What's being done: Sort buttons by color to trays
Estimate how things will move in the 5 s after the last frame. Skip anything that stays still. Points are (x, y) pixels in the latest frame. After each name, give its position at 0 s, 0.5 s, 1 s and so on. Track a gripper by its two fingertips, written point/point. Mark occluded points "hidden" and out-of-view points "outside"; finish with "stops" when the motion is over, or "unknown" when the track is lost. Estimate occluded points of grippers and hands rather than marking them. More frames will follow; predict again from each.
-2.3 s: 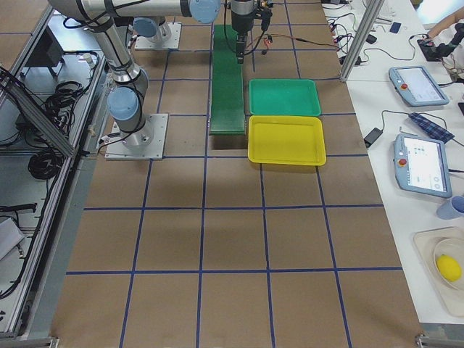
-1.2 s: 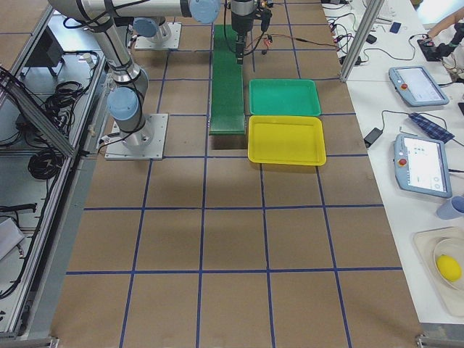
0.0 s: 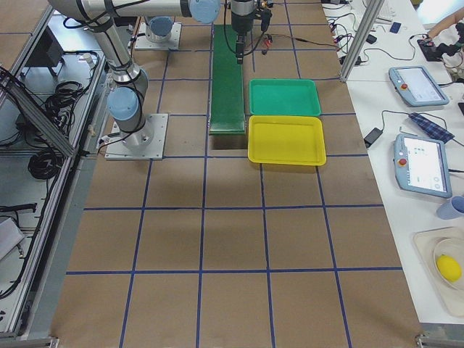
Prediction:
robot's left gripper: outside/(238, 3) (241, 3)/(231, 8) (244, 10)/(232, 12) (248, 16)/(235, 19) (248, 20)/(236, 22) (246, 22)/(239, 23) (247, 19)/(240, 20) (248, 21)/(239, 22) (235, 30)/(227, 29) (230, 32)/(221, 32) (236, 28)/(221, 29)

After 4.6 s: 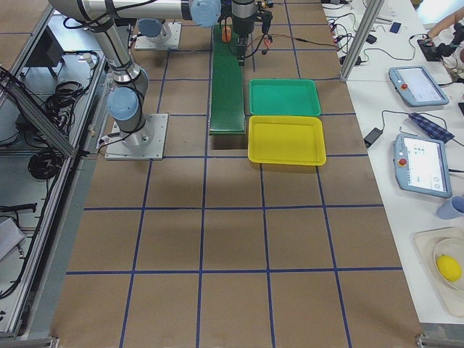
orange cylinder: (226, 33) (227, 37) (227, 39) (227, 41) (227, 43) (227, 46) (227, 48) (227, 50) (227, 52) (227, 54) (227, 56)
robot's left gripper: (231, 32)/(221, 32) (239, 25)/(224, 27) (244, 9)/(230, 13) outside/(233, 2) outside outside/(231, 1) (242, 2)/(231, 4) (242, 3)/(231, 5) (242, 4)/(231, 6) (240, 7)/(234, 8) (240, 4)/(234, 4)

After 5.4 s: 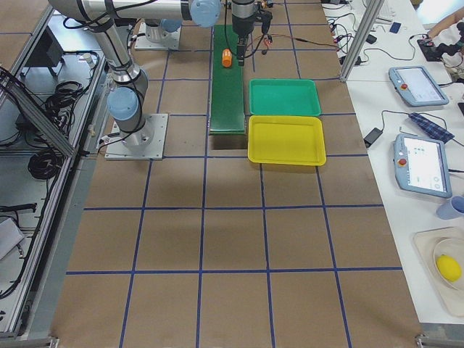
orange cylinder: (227, 58) (227, 60) (227, 62) (227, 65) (227, 67) (227, 70) (227, 72) (227, 75) (227, 77) (227, 80) (227, 82)
orange cylinder: hidden hidden (230, 26) (230, 29) (229, 34) (229, 38) (228, 40) (228, 42) (228, 44) (228, 46) (228, 48)
robot's left gripper: (242, 2)/(235, 2) (241, 11)/(233, 11) (234, 28)/(226, 27) (233, 38)/(224, 37) (239, 33)/(224, 34) (242, 16)/(229, 19) (236, 4)/(226, 9) (233, 4)/(225, 10) (232, 7)/(226, 12) (231, 8)/(227, 11) (241, 6)/(235, 7)

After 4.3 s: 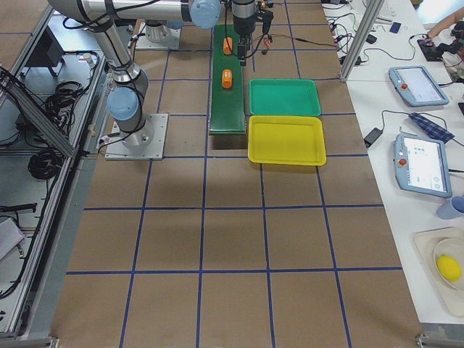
orange cylinder: (227, 79) (227, 81) (227, 84) (227, 86) (227, 89) (227, 91) (227, 94) (227, 97) (227, 100) (227, 103) (227, 105)
orange cylinder: (228, 46) (228, 48) (228, 50) (228, 52) (228, 54) (228, 57) (228, 59) (228, 61) (228, 63) (228, 66) (228, 68)
yellow push button: hidden hidden hidden (233, 26) (231, 32) (229, 38) (228, 41) (228, 43) (228, 45) (228, 47) (228, 49)
robot's left gripper: (230, 9)/(227, 11) (238, 5)/(233, 7) (243, 12)/(236, 12) (234, 29)/(227, 28) (235, 31)/(223, 30) (244, 19)/(229, 20) outside/(248, 3) outside outside (273, 1)/(261, 3) (272, 4)/(261, 6)

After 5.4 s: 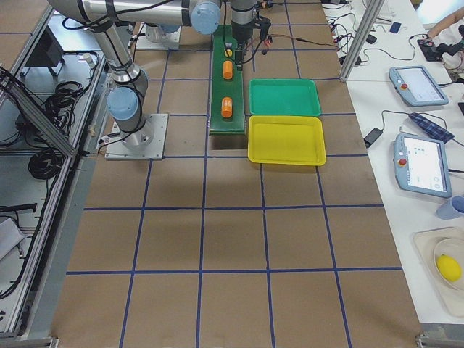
orange cylinder: (227, 107) (227, 110) (227, 113) (227, 116) (227, 119) (227, 123) (226, 133) (226, 144) (222, 161) stops
orange cylinder: (228, 70) (228, 72) (228, 75) (228, 77) (228, 80) (228, 82) (228, 85) (228, 88) (228, 90) (228, 93) (228, 95)
yellow push button: (228, 51) (228, 53) (228, 56) (228, 58) (228, 60) (228, 63) (228, 65) (228, 68) (228, 70) (228, 72) (228, 74)
robot's left gripper: (270, 7)/(264, 7) (271, 2)/(266, 2) (270, 1)/(263, 0) (255, 12)/(249, 10) (238, 27)/(231, 26) (231, 40)/(224, 39) (240, 33)/(225, 32) (248, 15)/(234, 17) (253, 5)/(242, 9) (255, 4)/(245, 9) (256, 3)/(248, 8)
robot's right gripper: (244, 56)/(240, 70) (244, 56)/(240, 70) (244, 56)/(241, 70) (255, 59)/(248, 73) (261, 62)/(245, 73) (259, 62)/(242, 72) (258, 63)/(240, 71) (254, 69)/(236, 76) stops

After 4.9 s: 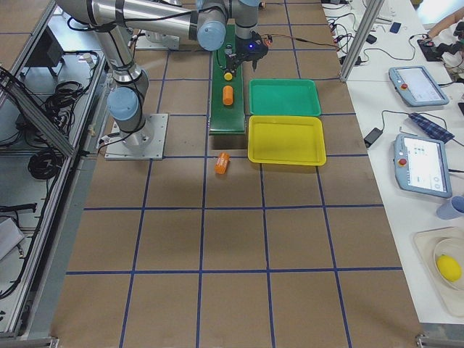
orange cylinder: (228, 95) (228, 98) (228, 101) (228, 104) (228, 107) (228, 110) (228, 113) (228, 116) (228, 119) (228, 122) (228, 125)
yellow push button: (228, 74) (228, 77) (228, 79) (228, 82) (228, 85) (228, 87) (228, 90) (238, 94) (252, 99) (267, 104) (278, 124)
yellow push button: hidden hidden hidden (264, 6) hidden hidden hidden hidden hidden hidden (222, 52)
robot's left gripper: (256, 2)/(248, 7) (256, 6)/(249, 11) (256, 9)/(251, 12) (260, 8)/(256, 11) (259, 10)/(254, 11) (242, 26)/(236, 26) (226, 37)/(220, 36) (229, 36)/(217, 34) (244, 16)/(229, 18) (252, 1)/(239, 3) (252, 1)/(240, 3)
robot's right gripper: (253, 69)/(235, 76) (250, 68)/(232, 73) (252, 66)/(234, 70) (246, 73)/(228, 75) (240, 79)/(223, 81) (238, 82)/(220, 83) (235, 87)/(218, 87) (233, 91)/(224, 91) (243, 85)/(235, 86) (268, 95)/(260, 97) (278, 123)/(271, 126)

